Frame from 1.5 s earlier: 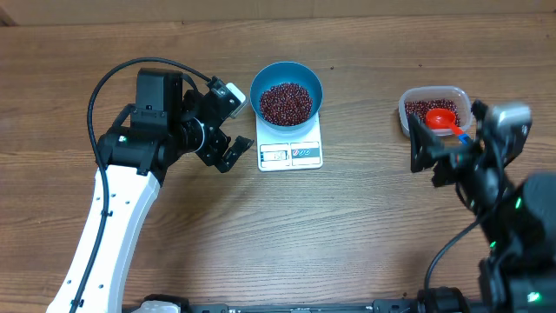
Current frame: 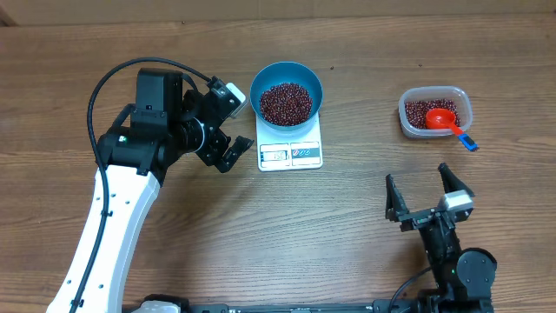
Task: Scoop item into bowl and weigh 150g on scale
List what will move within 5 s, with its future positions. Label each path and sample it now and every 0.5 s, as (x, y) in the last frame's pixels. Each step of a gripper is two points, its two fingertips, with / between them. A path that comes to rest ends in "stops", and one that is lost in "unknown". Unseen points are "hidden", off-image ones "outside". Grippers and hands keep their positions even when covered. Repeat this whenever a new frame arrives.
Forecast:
robot's left gripper: (219, 110)/(251, 143) (219, 110)/(251, 143) (219, 111)/(251, 143) (219, 112)/(251, 144) (210, 105)/(245, 141) (171, 120)/(218, 142) (162, 159)/(211, 175) (165, 175)/(212, 189) stops

